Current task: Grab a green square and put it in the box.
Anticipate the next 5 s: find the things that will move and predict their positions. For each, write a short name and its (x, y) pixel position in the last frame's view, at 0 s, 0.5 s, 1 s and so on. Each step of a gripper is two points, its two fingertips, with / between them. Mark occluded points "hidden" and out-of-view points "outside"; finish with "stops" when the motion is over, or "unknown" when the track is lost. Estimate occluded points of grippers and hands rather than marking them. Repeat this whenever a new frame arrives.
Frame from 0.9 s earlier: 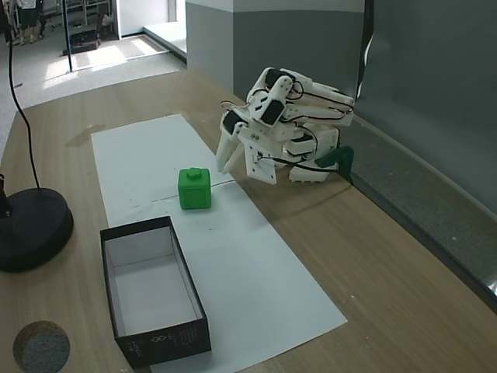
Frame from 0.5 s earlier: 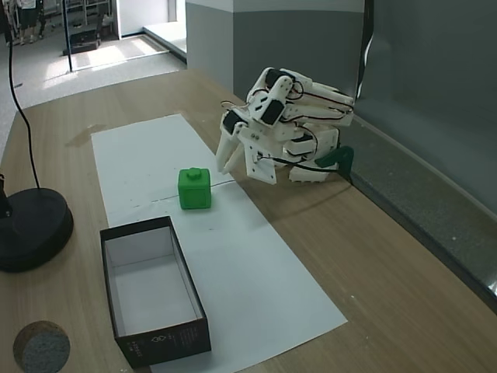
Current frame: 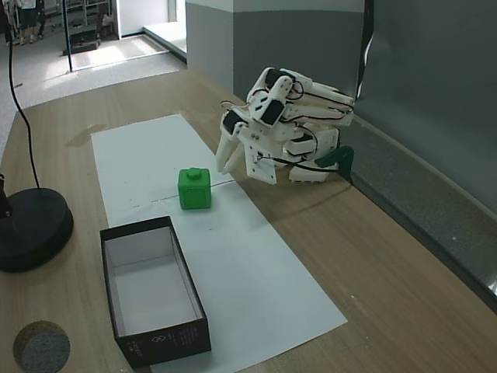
green cube: (194, 189) (194, 189) (194, 189) (194, 189) (194, 189) (194, 189) (195, 189) (198, 187) (192, 185) (180, 183) (167, 180)
gripper: (221, 173)/(221, 173) (203, 163)/(200, 161) (189, 127)/(172, 103) (204, 124)/(164, 116) (212, 151)/(172, 162) (212, 171)/(174, 182) (212, 176)/(173, 186) (213, 181)/(176, 192) (213, 185)/(194, 191) (156, 134)/(134, 129) (181, 152)/(163, 142)

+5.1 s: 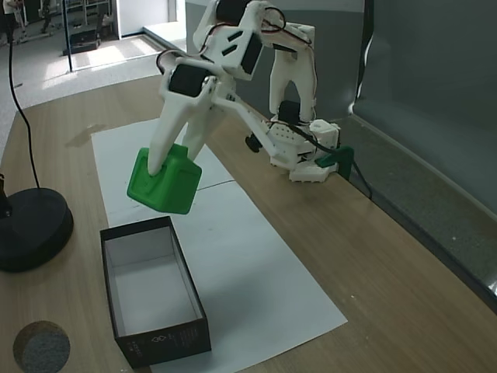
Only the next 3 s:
green cube: (165, 180) (154, 230) (149, 270) (152, 289) stops
gripper: (175, 179)/(155, 174) (161, 231)/(140, 234) (159, 227)/(135, 230) (179, 83)/(175, 80) (225, 56)/(225, 56) (215, 82)/(215, 82) (196, 143)/(196, 143)

